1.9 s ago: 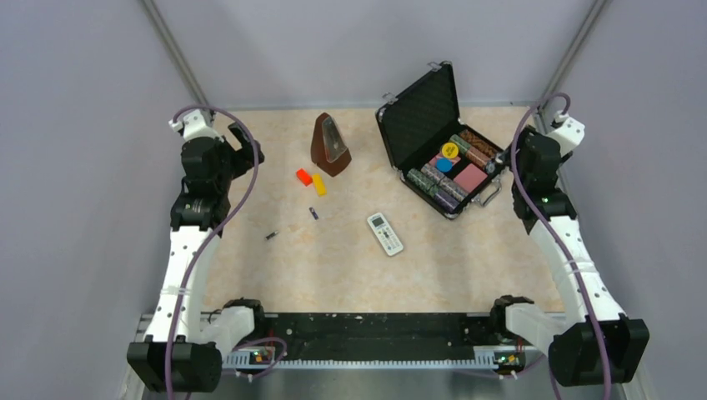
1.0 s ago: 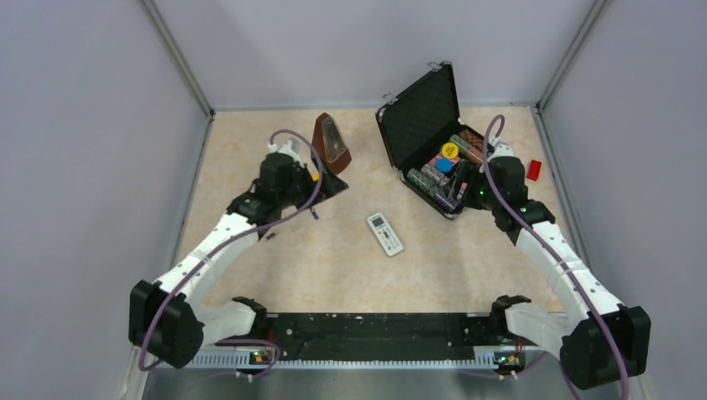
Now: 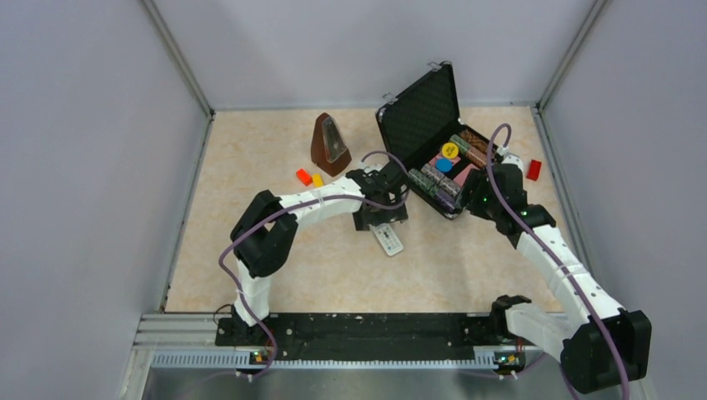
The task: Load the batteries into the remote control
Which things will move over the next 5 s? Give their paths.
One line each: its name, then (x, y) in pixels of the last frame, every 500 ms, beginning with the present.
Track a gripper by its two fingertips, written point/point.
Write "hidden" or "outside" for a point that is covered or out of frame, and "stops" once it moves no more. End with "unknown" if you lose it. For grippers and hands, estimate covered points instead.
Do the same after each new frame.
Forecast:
white remote control: (384, 234) (384, 234) (385, 229) (386, 194) (394, 186) (392, 179) (383, 171) (380, 169) (385, 171) (388, 171) (369, 170)
robot's left gripper: (369, 229)/(399, 221) (370, 229)/(395, 222) (372, 226)/(389, 222) (378, 186)/(393, 178) (388, 175)/(401, 165) (385, 171)/(398, 161) (374, 170)/(394, 153) (374, 171)/(390, 156) (385, 165)/(386, 164) (377, 168)/(382, 164) (359, 160)/(363, 157)
robot's right gripper: (457, 198)/(479, 206) (455, 200)/(477, 208) (450, 200)/(473, 208) (411, 197)/(429, 196) (385, 183)/(407, 178) (388, 187)/(393, 185) (380, 187)/(386, 183) (390, 179)/(396, 175) (395, 181)/(401, 176) (383, 182)/(406, 165) (375, 187)/(404, 169)

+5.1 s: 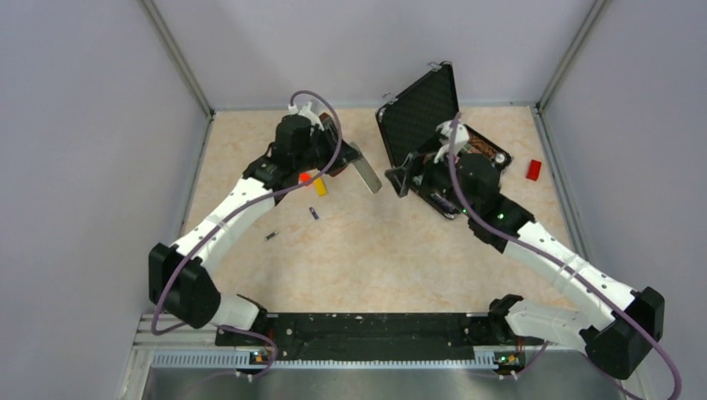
white remote control: (363, 169) (360, 150) (364, 145) (364, 147) (362, 152) (357, 161) (353, 162) stops
robot's left gripper: (356, 157)/(360, 155) (349, 140)/(353, 139) (354, 134)/(356, 132) (353, 136)/(356, 130) (358, 137)/(359, 134) (348, 146)/(352, 145) stops
robot's right gripper: (387, 171)/(416, 163) (372, 163)/(384, 174) (375, 152)/(374, 154) (372, 157)/(372, 159) (370, 159)/(370, 163) (383, 166)/(388, 174) (375, 170)/(378, 176) (370, 169)/(372, 174) stops

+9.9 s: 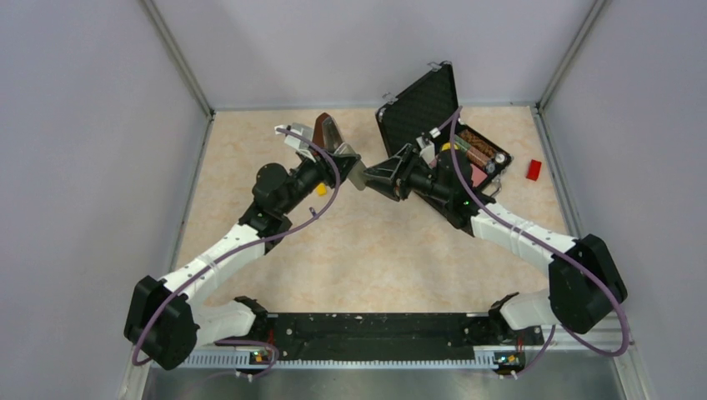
robot's right gripper: (362, 172)/(365, 182) (357, 164)/(357, 170) (362, 169)/(366, 177) (364, 177)/(369, 186) stops

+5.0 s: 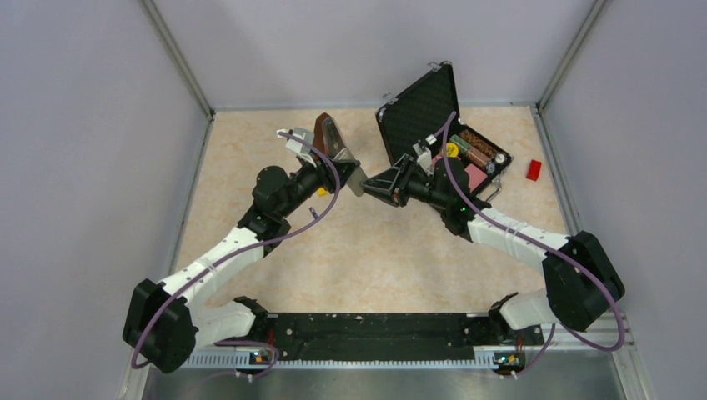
white remote control: (351, 172) (351, 170) (351, 169) (351, 170) (351, 169) (352, 165) (353, 161) (355, 159) (360, 176) (358, 198) (358, 208)
robot's left gripper: (354, 159)/(359, 161) (354, 158)/(359, 160) (352, 153)/(357, 155) (354, 156)/(360, 159) (356, 157)/(362, 159) (357, 151)/(362, 153) (356, 147)/(361, 149) (360, 144)/(365, 147) (367, 164)/(372, 167) (359, 192)/(364, 192) (353, 195)/(358, 193)
robot's right gripper: (361, 183)/(364, 188) (361, 182)/(364, 187) (361, 178)/(363, 183) (360, 181)/(363, 187) (360, 181)/(363, 187) (361, 177)/(363, 182) (363, 173)/(363, 178) (364, 171)/(364, 176) (363, 174)/(363, 178) (369, 188)/(377, 197) (373, 217)/(389, 211)

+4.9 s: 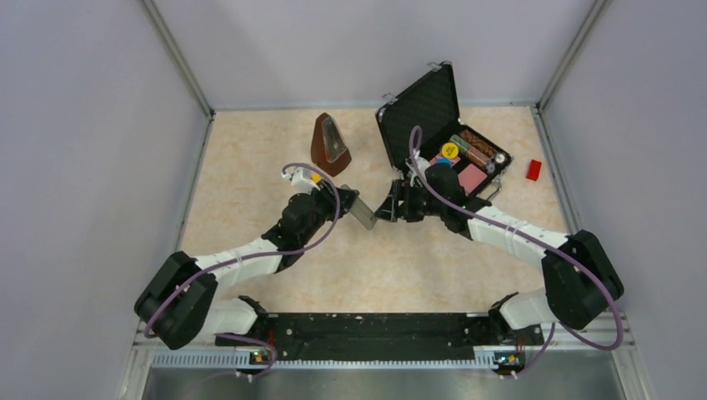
white remote control: (358, 207) (357, 211) (355, 215) (356, 211) (359, 217) (361, 225) (349, 239) (345, 242) (348, 240) stops
robot's left gripper: (353, 194)/(357, 192) (353, 199)/(358, 197) (352, 203)/(357, 201) (349, 199)/(358, 196) (360, 212)/(368, 210) (360, 223)/(364, 223) (346, 241)/(350, 240) (341, 243)/(345, 241) (338, 244)/(342, 242) (345, 243)/(349, 241) (346, 243)/(349, 240)
robot's right gripper: (374, 215)/(391, 214) (354, 228)/(366, 212) (351, 230)/(363, 213) (353, 228)/(360, 213) (360, 236)/(365, 220) (364, 240)/(369, 224) (379, 223)/(395, 212) (371, 229)/(380, 232) (363, 239)/(368, 242) (358, 234)/(363, 236) (362, 231)/(369, 234)

